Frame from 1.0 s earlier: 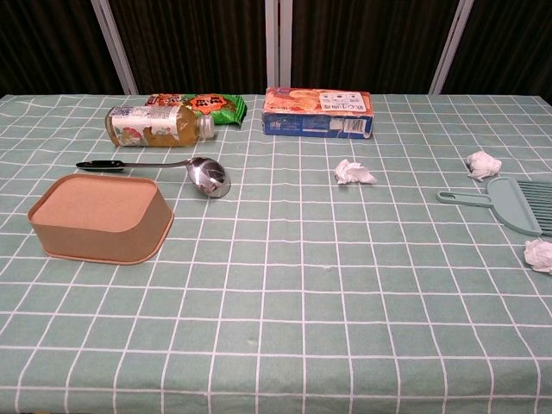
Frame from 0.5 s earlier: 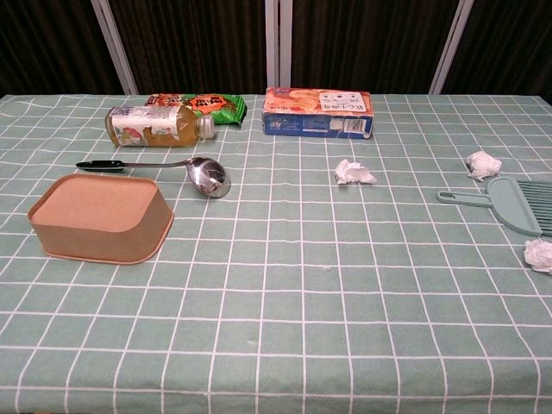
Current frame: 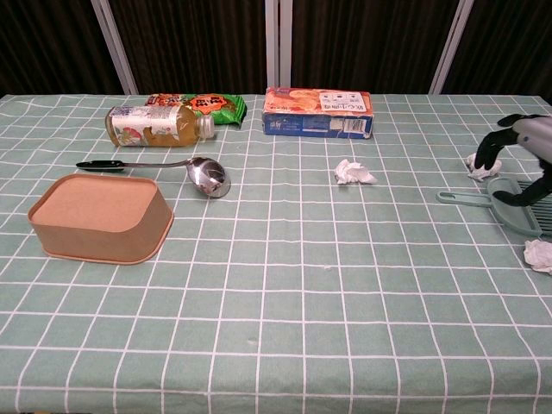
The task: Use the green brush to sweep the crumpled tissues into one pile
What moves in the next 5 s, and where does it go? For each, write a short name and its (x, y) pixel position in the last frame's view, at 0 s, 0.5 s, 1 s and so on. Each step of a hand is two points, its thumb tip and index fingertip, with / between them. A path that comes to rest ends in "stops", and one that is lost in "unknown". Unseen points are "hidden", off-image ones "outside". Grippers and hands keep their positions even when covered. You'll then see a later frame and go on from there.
green hand brush: (512, 204) (512, 204) (512, 205) (511, 199) (505, 165) (480, 160) (404, 166) (398, 134) (451, 139) (427, 150) (395, 165)
crumpled white tissue: (483, 166) hidden (483, 166) (483, 166) (481, 167) (478, 167) (444, 169) (437, 171) (437, 171) (426, 176) (388, 191)
five-fingered robot hand: (494, 195)/(477, 167) (447, 208)/(434, 187) (459, 205)/(448, 187) (459, 198)/(451, 182) (458, 152)/(451, 135) (439, 137)/(433, 122) (357, 160)/(348, 146) (358, 124)/(348, 107) (408, 116)/(400, 102) (398, 111)/(394, 95) (367, 122)/(363, 103)

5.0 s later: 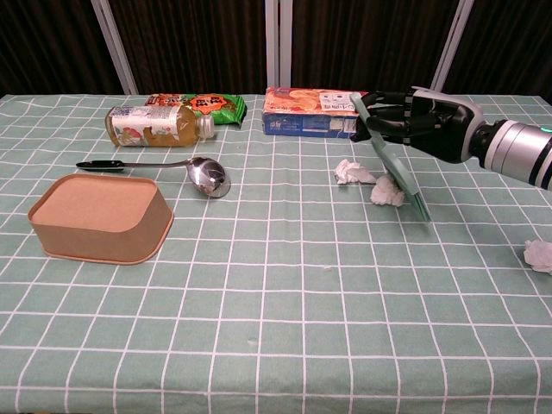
green hand brush: (395, 165) (385, 137) (339, 135) (338, 154) (369, 142) (445, 150) hidden (538, 216) (428, 199) (372, 187) (405, 160)
crumpled white tissue: (354, 173) (354, 173) (353, 173) (342, 193) (339, 208) (339, 208) (339, 208) (339, 208) (339, 208) (334, 206) (333, 205)
crumpled white tissue: (388, 191) (366, 200) (366, 200) (368, 213) (369, 223) (369, 223) (369, 223) (369, 223) (369, 223) (352, 227) (348, 229)
crumpled white tissue: (541, 256) (541, 256) (541, 256) (541, 256) (541, 256) (541, 256) (540, 256) (538, 256) (431, 233) (379, 224) (379, 225)
five-fingered robot hand: (367, 122)/(363, 103) (356, 94)/(348, 76) (301, 95)/(296, 80) (299, 111)/(295, 97) (336, 91)/(332, 76) (437, 113)/(428, 90) (544, 149)/(541, 126) (506, 180)/(501, 158) (391, 159)/(387, 139) (334, 149)/(331, 129) (367, 126)/(363, 106)

